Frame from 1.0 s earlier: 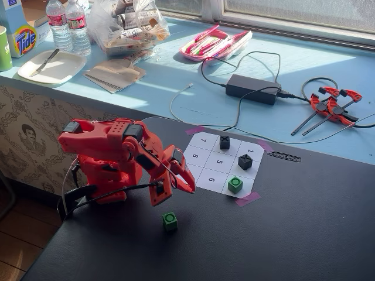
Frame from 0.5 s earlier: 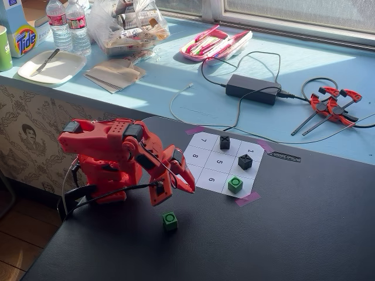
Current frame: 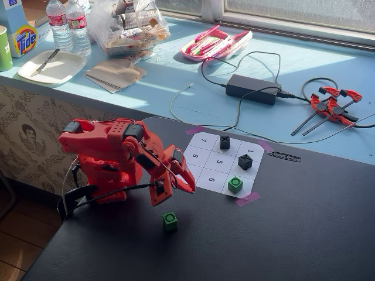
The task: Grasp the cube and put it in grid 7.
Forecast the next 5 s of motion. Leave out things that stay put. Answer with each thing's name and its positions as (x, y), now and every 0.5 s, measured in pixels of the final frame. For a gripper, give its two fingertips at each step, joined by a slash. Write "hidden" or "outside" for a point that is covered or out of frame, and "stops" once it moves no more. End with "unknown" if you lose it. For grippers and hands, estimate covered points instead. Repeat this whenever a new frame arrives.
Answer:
green cube with circle mark: (170, 221) (170, 221) (170, 221) (170, 221) (170, 221) (170, 221) (171, 219) (172, 213) (185, 172) (192, 127) (196, 131)
red robot gripper: (193, 193)/(195, 190) (193, 193)/(195, 190) (193, 193)/(195, 190) (187, 195)/(190, 192) (178, 190)/(185, 186) (164, 206)/(180, 201) (165, 219)/(181, 213) (167, 216)/(180, 210) (183, 175)/(191, 169) (196, 131)/(195, 124) (199, 134)/(198, 128)

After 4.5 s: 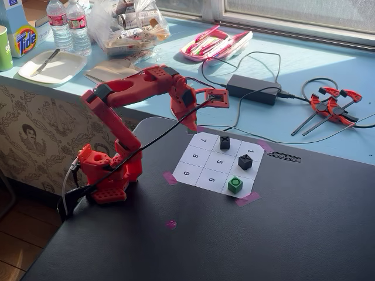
green cube with circle mark: (192, 127) (196, 131) (199, 134) (204, 138) stops
red robot gripper: (196, 131)/(195, 124) (199, 134)/(198, 128) (203, 137)/(202, 131) (206, 140)/(205, 131) (212, 127)/(211, 119) (203, 157)/(205, 152) (190, 185)/(192, 182) (190, 196)/(192, 193) stops

